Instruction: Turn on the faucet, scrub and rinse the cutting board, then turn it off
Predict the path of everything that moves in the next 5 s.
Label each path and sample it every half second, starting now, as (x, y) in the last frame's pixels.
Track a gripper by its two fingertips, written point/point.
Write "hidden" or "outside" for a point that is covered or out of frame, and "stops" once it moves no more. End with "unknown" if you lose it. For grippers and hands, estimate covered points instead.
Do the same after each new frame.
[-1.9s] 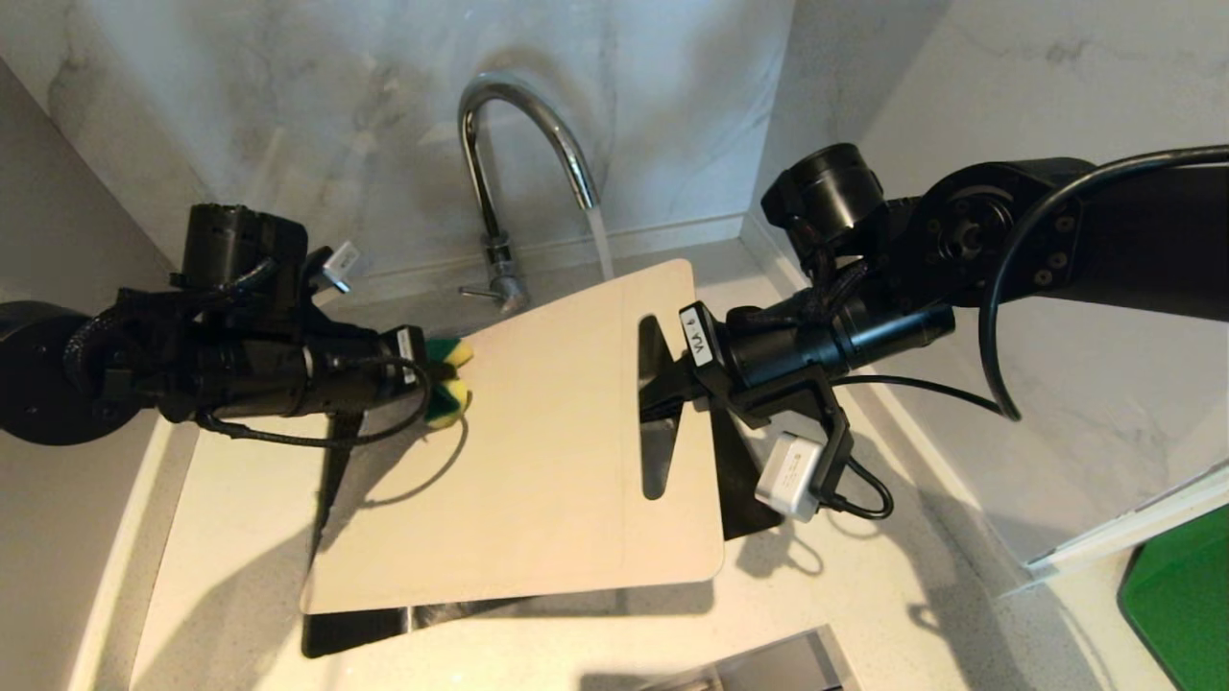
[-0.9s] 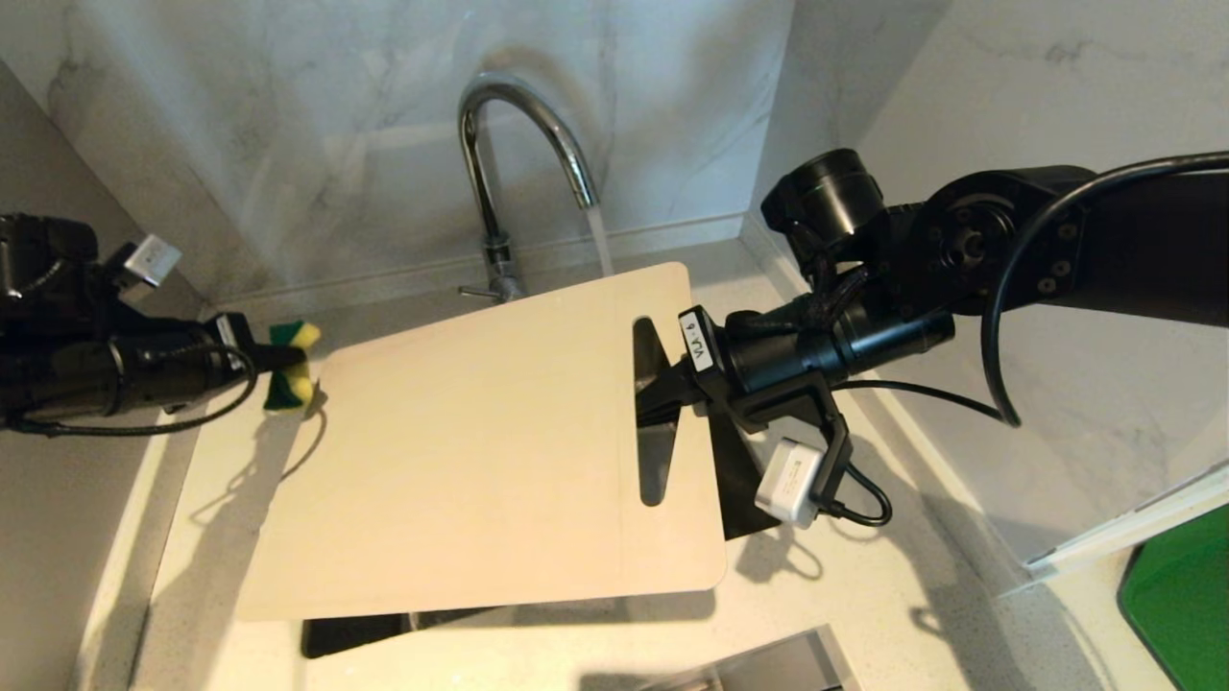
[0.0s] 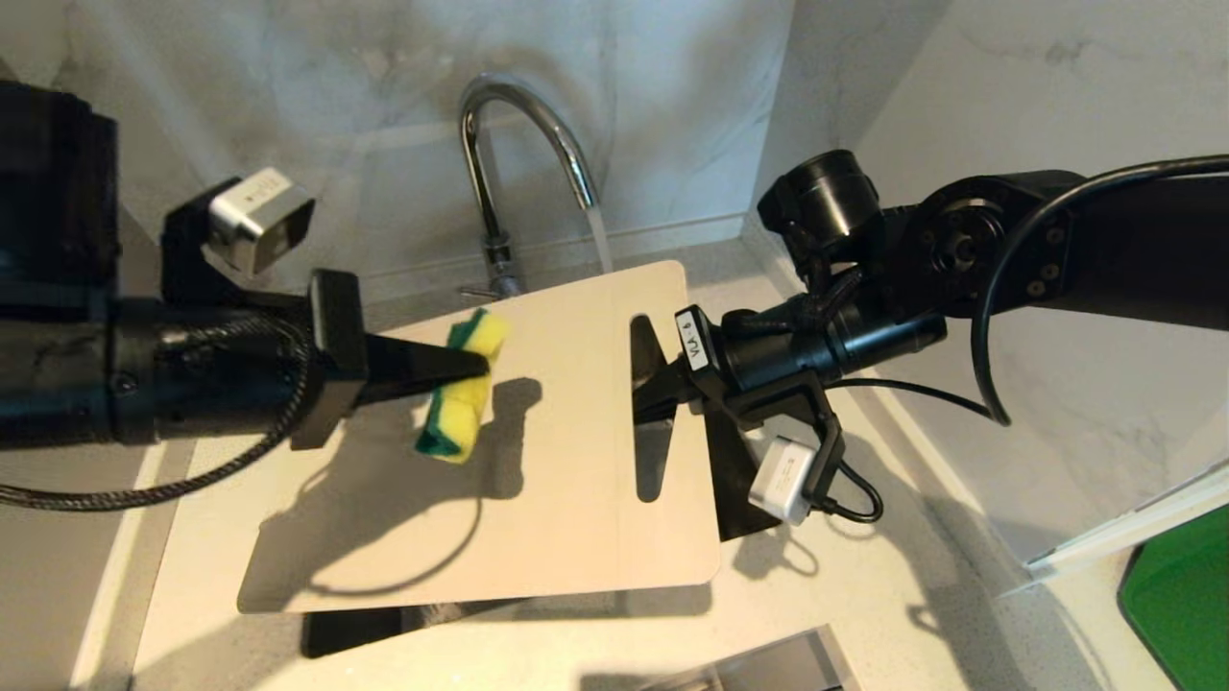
cream cutting board: (495, 451) (504, 428) (526, 430) (523, 430) (504, 425) (493, 424) (498, 422) (517, 413) (529, 409) (526, 410) (511, 418)
yellow and green sponge: (461, 386) (479, 451) (409, 474) (332, 492) (298, 459) (346, 393) (449, 460) (485, 527) (438, 527) (364, 531) (293, 516)
robot's left gripper: (475, 379)/(477, 378) (487, 447)/(489, 446) (411, 468)/(413, 467) (333, 487)/(335, 486) (299, 473)/(301, 472) (340, 367)/(342, 365) (484, 469)/(486, 469) (500, 528)/(502, 528) (447, 512)/(449, 512) (370, 527)/(372, 526) (292, 542)/(294, 541)
robot's right gripper: (623, 416)/(618, 412) (621, 401)/(616, 398) (620, 402)/(615, 399) (619, 401)/(614, 397) (619, 400)/(614, 396) (619, 402)/(614, 398) (618, 398)/(612, 394) (614, 386)/(609, 382) stops

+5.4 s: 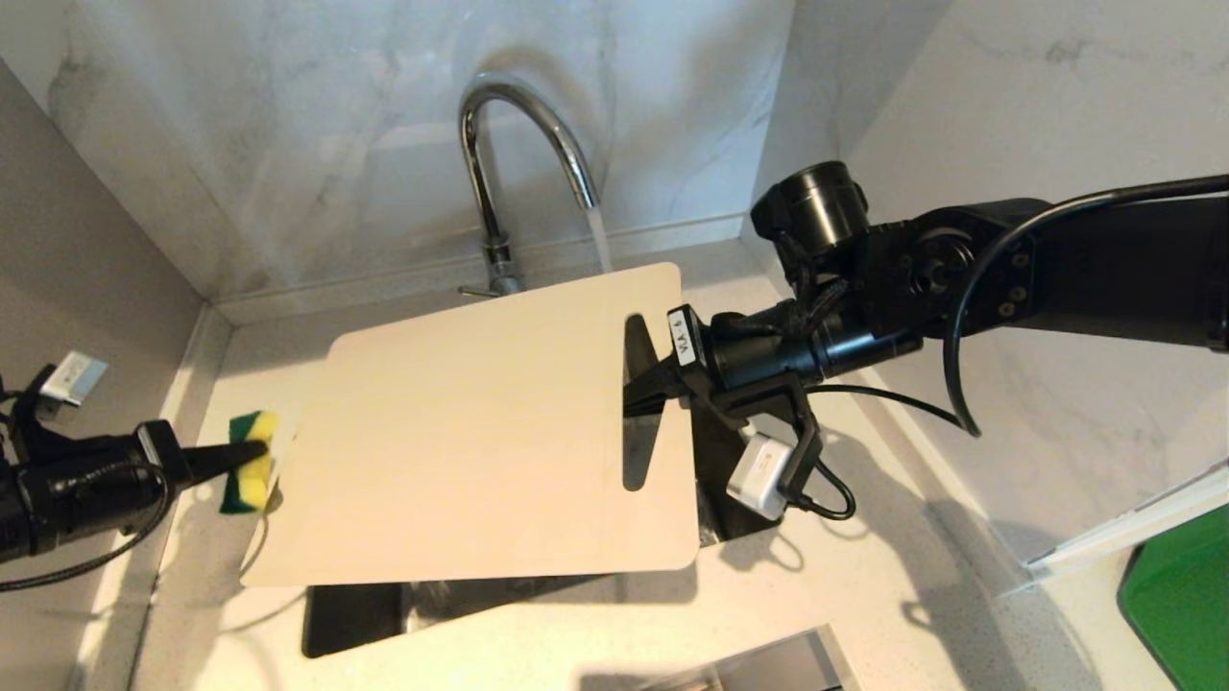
cream cutting board: (488, 432) (531, 457) (553, 457) (573, 446) (593, 428) (612, 410) (602, 405) (583, 403) (570, 403) stops
yellow and green sponge: (250, 463) (271, 369) (312, 340) (335, 333) (345, 337) (355, 341) stops
robot's left gripper: (256, 457)/(257, 455) (276, 363)/(277, 362) (322, 328)/(323, 326) (346, 325)/(347, 323) (358, 331)/(359, 330) stops
robot's right gripper: (616, 408)/(611, 404) (646, 439)/(640, 435) (654, 430)/(648, 427) (668, 435)/(662, 432) (675, 416)/(670, 413) (692, 397)/(686, 395) (690, 397)/(685, 394) (667, 396)/(662, 393) (650, 394)/(645, 391) stops

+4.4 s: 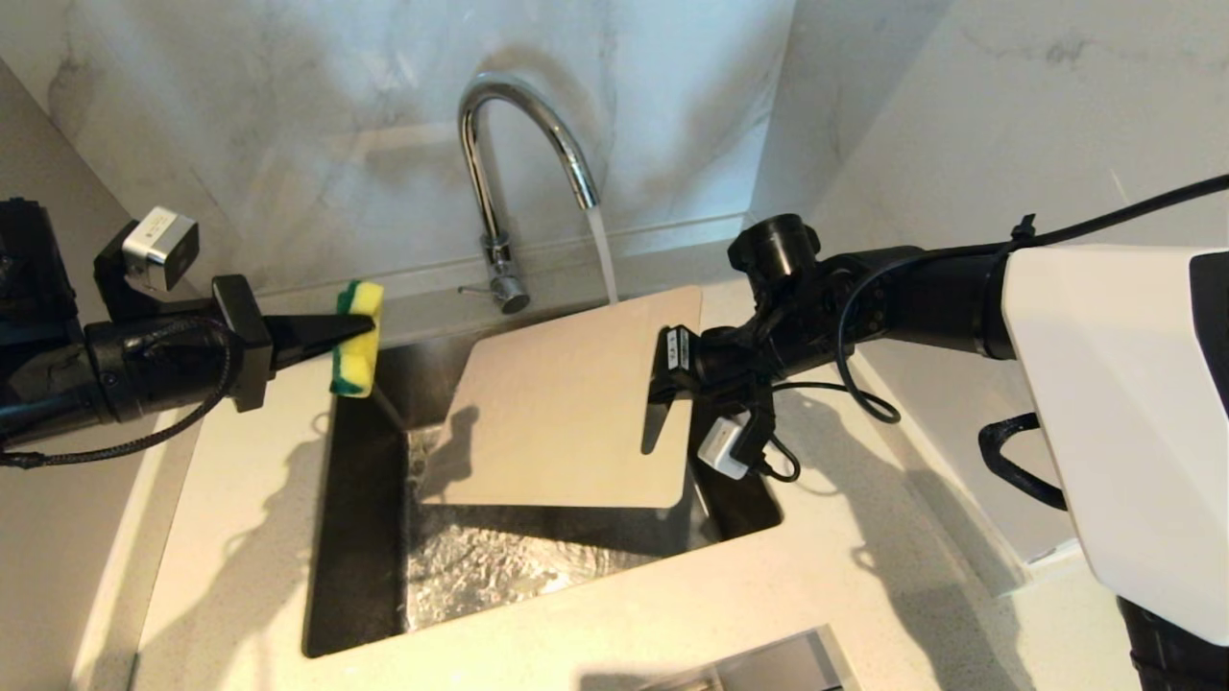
cream cutting board: (566, 407) (565, 401) (563, 396) (563, 395) (564, 397) (564, 399) (554, 407) (539, 420) (518, 434) (496, 448) (475, 469)
yellow and green sponge: (357, 340) (356, 339) (356, 338) (355, 337) (355, 337) (355, 336) (356, 337) (357, 339) (396, 364) (445, 393) (473, 416)
robot's left gripper: (363, 333)/(364, 332) (363, 334)/(364, 332) (363, 333)/(364, 332) (363, 332)/(363, 331) (363, 332)/(363, 330) (363, 332)/(363, 330) (356, 325)/(357, 323) (361, 331)/(362, 329) (387, 356)/(388, 354) (453, 389)/(454, 388) (480, 409)/(481, 407)
robot's right gripper: (649, 397)/(644, 394) (647, 392)/(642, 389) (646, 385)/(641, 382) (646, 384)/(641, 381) (645, 385)/(640, 382) (644, 386)/(639, 384) (634, 394)/(629, 391) (620, 406)/(614, 404) (622, 413)/(615, 410) (588, 423)/(581, 420) (569, 440)/(562, 437)

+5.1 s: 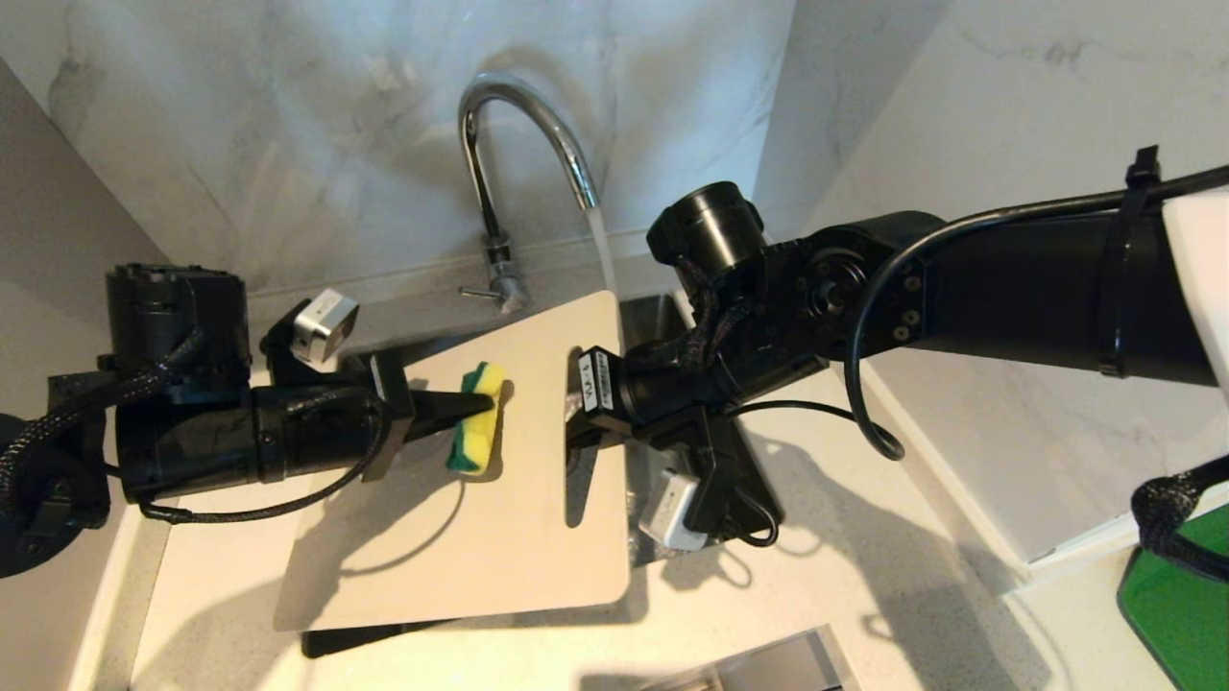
cream cutting board: (472, 472) (490, 481) (505, 486) (514, 484) (520, 478) (525, 472) (515, 473) (510, 469) (517, 461) (523, 453) (527, 441)
yellow and green sponge: (476, 418) (474, 426) (453, 443) (433, 463) (416, 460) (399, 453) (414, 436) (477, 452) (453, 465) (430, 478) (396, 479)
robot's left gripper: (482, 412)/(484, 410) (479, 421)/(480, 420) (454, 440)/(455, 439) (433, 461)/(434, 460) (416, 462)/(417, 462) (398, 449)/(400, 448) (406, 416)/(408, 415) (507, 462)/(508, 461) (489, 456)/(491, 455) (437, 472)/(439, 471) (395, 472)/(397, 472)
robot's right gripper: (568, 441)/(560, 438) (571, 447)/(564, 444) (572, 448)/(566, 446) (579, 448)/(573, 446) (587, 443)/(581, 441) (596, 441)/(590, 439) (598, 444)/(591, 442) (600, 441)/(593, 438) (601, 440)/(594, 438) (602, 425)/(596, 422) (611, 416)/(605, 413)

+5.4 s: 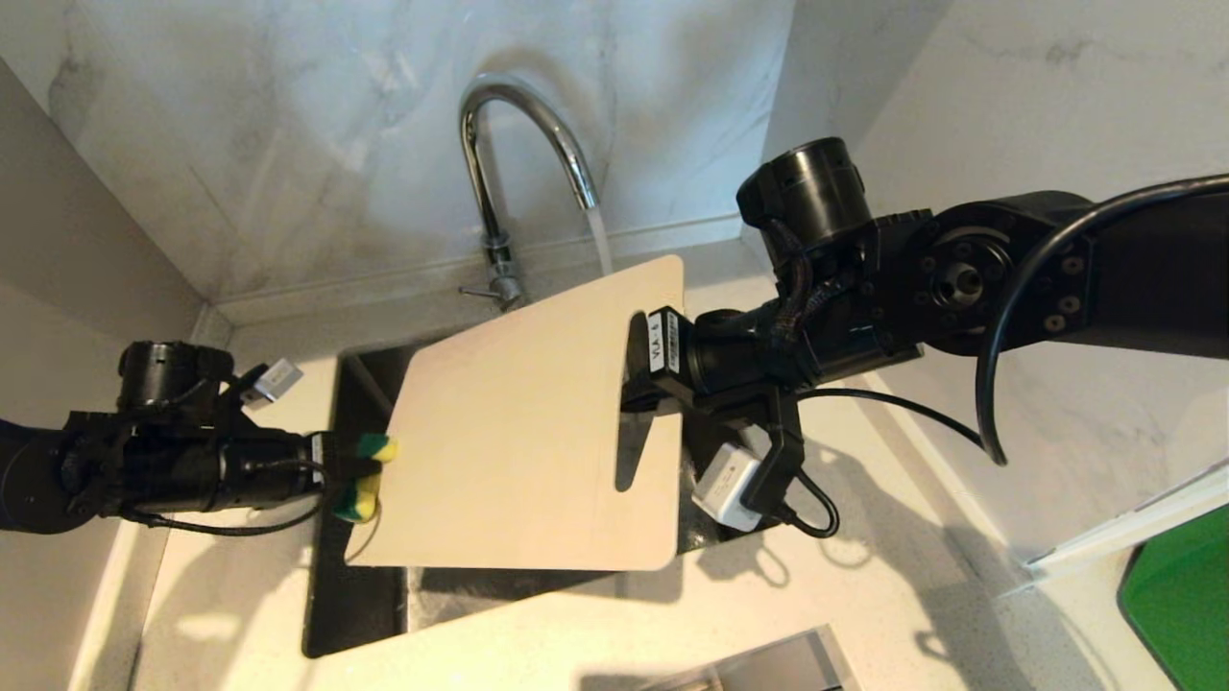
cream cutting board: (530, 426) (519, 424) (512, 399) (511, 396) (513, 398) (524, 398) (525, 396) (524, 397) (518, 399) (506, 403) (492, 409)
yellow and green sponge: (365, 476) (334, 436) (376, 390) (443, 426) (503, 476) (463, 500) (401, 516) (349, 529) (318, 523) (330, 486) (355, 440)
robot's left gripper: (369, 472)/(371, 472) (337, 434)/(339, 433) (375, 374)/(376, 372) (480, 416)/(482, 415) (512, 468)/(514, 467) (474, 494)/(475, 493) (405, 508)/(406, 508) (355, 526)/(356, 525) (320, 520)/(322, 519) (313, 456)/(314, 454) (375, 379)/(376, 377)
robot's right gripper: (619, 403)/(613, 400) (620, 401)/(613, 397) (612, 379)/(606, 375) (607, 381)/(601, 377) (608, 384)/(601, 380) (609, 383)/(603, 379) (608, 381)/(602, 377) (608, 382)/(602, 378) (608, 384)/(602, 380) (609, 388)/(602, 384) (593, 403)/(586, 399)

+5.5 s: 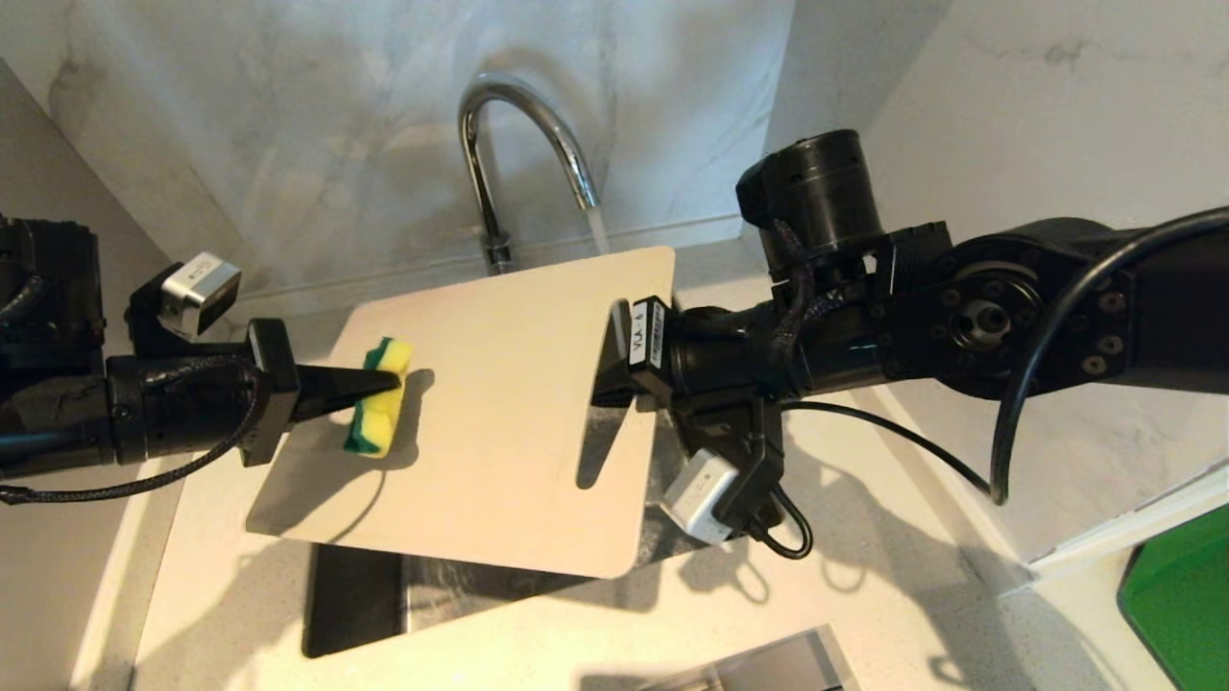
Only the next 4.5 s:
cream cutting board: (478, 415) (488, 426) (499, 437) (506, 440) (504, 415) (501, 389) (556, 294) (650, 136) (868, 220) (861, 323)
yellow and green sponge: (378, 397) (356, 425) (334, 454) (311, 468) (282, 430) (253, 392) (248, 395) (244, 401) stops
robot's left gripper: (388, 391)/(389, 390) (407, 417)/(408, 416) (368, 458)/(369, 456) (309, 469)/(310, 468) (277, 420)/(278, 419) (255, 386)/(256, 385) (255, 394)/(256, 392) (250, 400)/(252, 399) stops
robot's right gripper: (593, 397)/(587, 393) (602, 411)/(596, 406) (607, 412)/(601, 408) (607, 418)/(601, 414) (621, 408)/(615, 403) (640, 372)/(634, 366) (705, 288)/(701, 278) (790, 182)/(791, 167) (978, 291)/(984, 277) (941, 415)/(947, 404)

